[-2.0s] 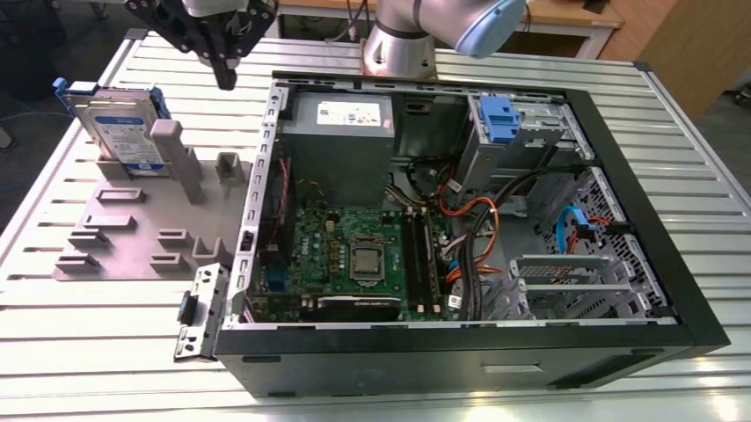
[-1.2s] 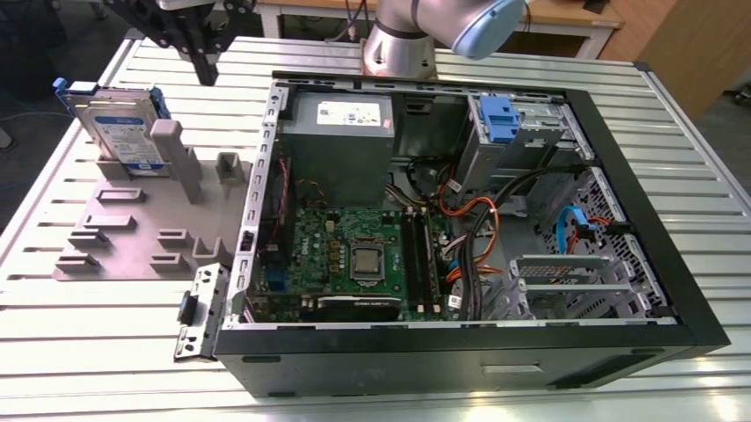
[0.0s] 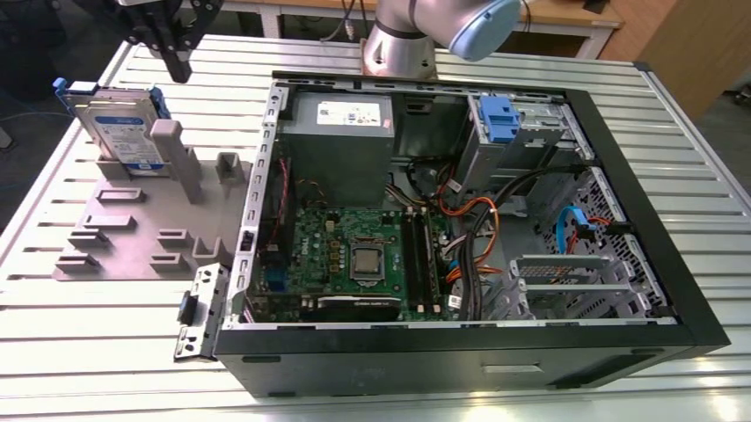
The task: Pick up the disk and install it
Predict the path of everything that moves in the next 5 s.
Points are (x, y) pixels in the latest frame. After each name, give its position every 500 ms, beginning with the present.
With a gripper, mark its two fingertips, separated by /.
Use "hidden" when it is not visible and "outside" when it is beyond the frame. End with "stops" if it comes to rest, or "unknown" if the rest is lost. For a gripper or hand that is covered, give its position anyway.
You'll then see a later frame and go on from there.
gripper: (187, 76)/(186, 76) (186, 76)/(186, 76) (186, 76)/(185, 76) (183, 76)/(182, 76) (179, 76)/(179, 76) (177, 76)/(176, 76) (176, 76)/(175, 76) (176, 76)/(175, 76) (169, 75)/(169, 75) (156, 71)/(156, 71) (143, 68)/(143, 68)

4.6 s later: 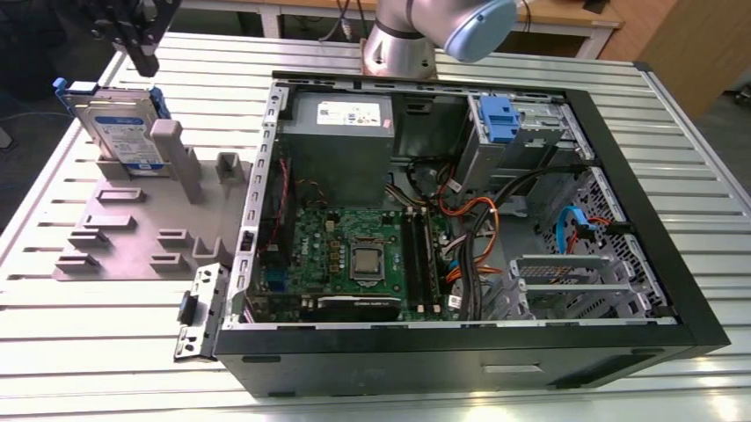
gripper: (154, 71)/(154, 71) (140, 68)/(140, 68) (127, 66)/(126, 66) (123, 66)/(122, 66) (122, 66)/(122, 66) (117, 65)/(116, 64) (107, 61)/(107, 61) (95, 60)/(94, 60) (77, 64)/(77, 64) (70, 68)/(69, 68) (69, 68)/(69, 68)

